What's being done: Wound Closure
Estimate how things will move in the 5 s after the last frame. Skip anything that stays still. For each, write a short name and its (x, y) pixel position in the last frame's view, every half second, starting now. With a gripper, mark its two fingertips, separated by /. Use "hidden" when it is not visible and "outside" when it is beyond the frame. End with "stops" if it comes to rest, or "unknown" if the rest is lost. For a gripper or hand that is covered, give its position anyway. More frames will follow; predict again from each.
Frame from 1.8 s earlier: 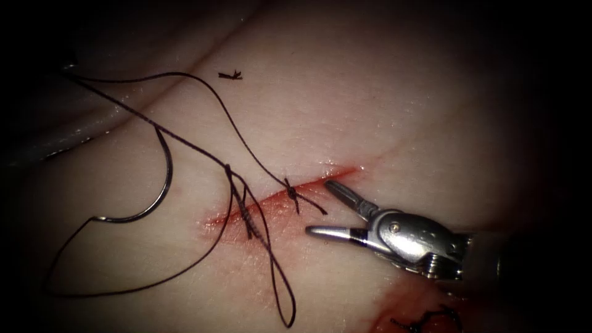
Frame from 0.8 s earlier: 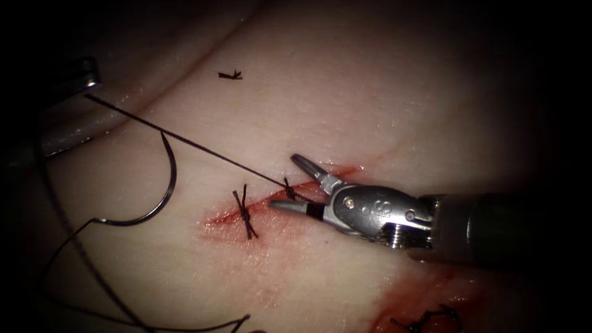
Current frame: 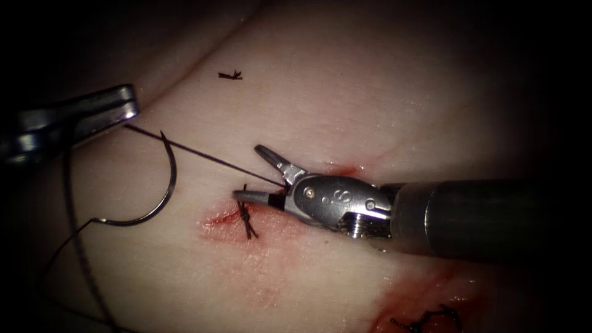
long black suture thread: (104, 245) (104, 250) (166, 271) (228, 293) (309, 307) (402, 298) stops
left gripper: (134, 97)/(138, 112) (143, 121)/(147, 138) (248, 181)/(249, 198) (352, 241)/(352, 257) (416, 276)/(415, 310) (346, 228)/(352, 299) (326, 205)/(336, 247) (323, 195)/(329, 224) (317, 201)/(322, 216) (311, 207)/(313, 216) (306, 211)/(308, 219)
right gripper: (255, 147)/(232, 194) (240, 142)/(218, 190) (332, 125)/(310, 169) (424, 107)/(403, 149) (484, 97)/(462, 137) (439, 109)/(415, 155) (429, 113)/(405, 160) (418, 116)/(394, 163) (387, 134)/(370, 185) (324, 164)/(317, 216) (279, 173)/(275, 226)

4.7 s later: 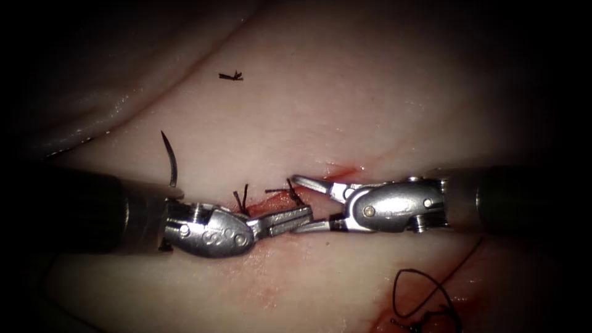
short black suture snippet: hidden hidden hidden hidden (257, 155) hidden hidden (170, 98) (164, 97) (158, 96) (155, 95)
left gripper: (309, 209)/(311, 218) (304, 212)/(306, 220) (304, 212)/(307, 222) (310, 215)/(313, 224) (272, 169)/(276, 179) (221, 114)/(225, 124) (194, 102)/(203, 123) (172, 99)/(189, 136) (177, 127)/(192, 157) (182, 154)/(195, 178) (175, 155)/(196, 187)
right gripper: (291, 178)/(288, 229) (270, 170)/(267, 223) (248, 177)/(254, 228) (255, 178)/(260, 232) (341, 149)/(328, 206) (387, 130)/(368, 186) (387, 129)/(368, 184) (379, 131)/(360, 186) (377, 133)/(358, 187) (375, 134)/(356, 189) (371, 137)/(352, 191)

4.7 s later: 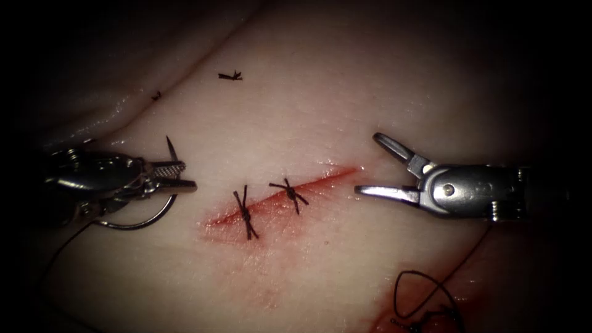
curved suture needle: (160, 199) (160, 199) (160, 199) (159, 202) (163, 203) (166, 188) (192, 163) (220, 149) (250, 172) (260, 183) (265, 187)
long black suture thread: (402, 298) (402, 298) (402, 298) (402, 300) (402, 299) (391, 293) (333, 269) (288, 250) (291, 250) (288, 243) (287, 240)
left gripper: (184, 166)/(196, 187) (169, 148)/(196, 188) (173, 145)/(205, 187) (169, 150)/(200, 190) (171, 159)/(197, 193) (197, 159)/(209, 176) (236, 152)/(241, 169) (273, 152)/(271, 169) (296, 183)/(293, 196) (302, 194)/(300, 201) (305, 198)/(302, 203)
right gripper: (374, 135)/(355, 190) (369, 138)/(350, 192) (363, 141)/(345, 195) (358, 144)/(341, 198) (356, 146)/(339, 200) (355, 145)/(338, 200) (359, 137)/(341, 192) (351, 129)/(334, 181) (298, 117)/(289, 165) (256, 99)/(253, 157) (233, 106)/(233, 167)

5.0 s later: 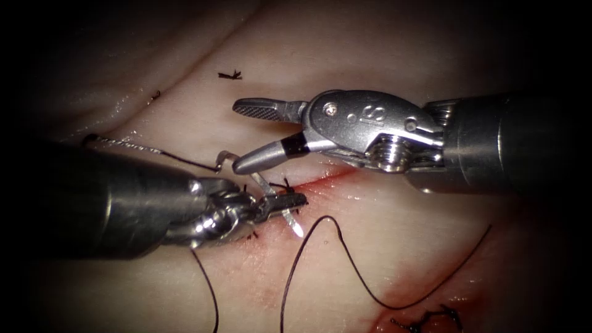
curved suture needle: (265, 187) (266, 189) (278, 179) (298, 159) (306, 157) (318, 160) (321, 148) (312, 144) (293, 146) (290, 147) (296, 153)
long black suture thread: (287, 240) (287, 231) (291, 218) (305, 198) (315, 196) (319, 196) (323, 194) (321, 194) (314, 194) stops
left gripper: (305, 198)/(302, 203) (305, 200)/(302, 207) (325, 167)/(287, 216) (321, 163)/(295, 206) (324, 165)/(313, 197) (333, 160)/(325, 194) (314, 159)/(309, 197) (314, 161)/(311, 200) (318, 176)/(315, 202) (315, 193)/(313, 206) (320, 197)/(317, 210)
right gripper: (233, 106)/(233, 167) (225, 140)/(225, 159) (243, 126)/(241, 144) (277, 104)/(273, 120) (290, 105)/(287, 119) (303, 110)/(300, 124) (307, 96)/(304, 110) (300, 93)/(297, 107) (280, 95)/(277, 109) (275, 96)/(272, 115) (276, 97)/(277, 129)

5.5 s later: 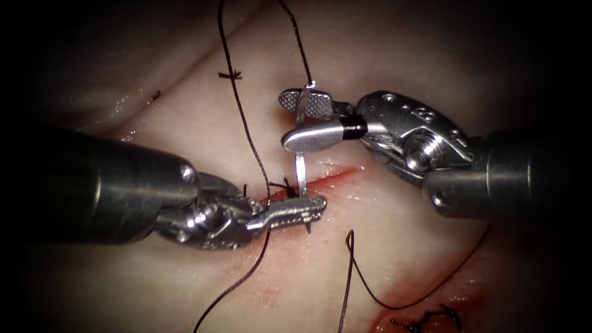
curved suture needle: (302, 158) (304, 162) (314, 156) (323, 136) (331, 129) (327, 128) (325, 130) (319, 131) (313, 131) (308, 147) (308, 174)
long black suture thread: (319, 196) (320, 196) (324, 196) (326, 199) (331, 208) (328, 219) (327, 224) (326, 226) (325, 228) (321, 230) (322, 236)
left gripper: (326, 202)/(322, 214) (328, 204)/(325, 217) (297, 170)/(310, 246) (330, 212)/(333, 233) (330, 205)/(333, 214) (326, 211)/(328, 218) (325, 221)/(327, 229) (325, 226)/(327, 233) (327, 228)/(328, 236) (324, 228)/(326, 236) (318, 228)/(320, 236)
right gripper: (278, 99)/(282, 142) (274, 113)/(275, 129) (287, 101)/(288, 119) (298, 85)/(298, 104) (311, 82)/(310, 102) (305, 88)/(305, 106) (303, 95)/(302, 112) (297, 97)/(297, 114) (290, 98)/(290, 115) (287, 116)/(286, 131) (288, 144)/(288, 158)

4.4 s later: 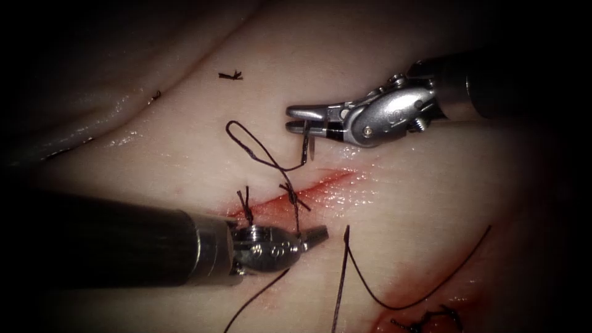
curved suture needle: (308, 142) (308, 168) (308, 189) (308, 196) (308, 201) (308, 207) (326, 201) (325, 203) (323, 204) (315, 212) (315, 214)
long black suture thread: (321, 228) (322, 235) (323, 240) (325, 243) (329, 248) (332, 253) (348, 249) (349, 249) (346, 248) (336, 252) (335, 253)
short black suture snippet: (155, 95) (160, 97) (167, 101) (172, 104) (178, 108) (184, 112) (176, 108) (172, 107) (171, 108) (175, 111) (177, 113)
left gripper: (326, 228)/(327, 236) (319, 228)/(321, 236) stops
right gripper: (287, 110)/(286, 126) (288, 139)/(287, 153) (290, 158)/(289, 172) (290, 166)/(288, 180) (292, 173)/(290, 187) (293, 180)/(291, 194) (313, 177)/(311, 191) (312, 179)/(310, 193) (309, 181)/(307, 196) (297, 188)/(296, 204) (297, 191)/(295, 206)

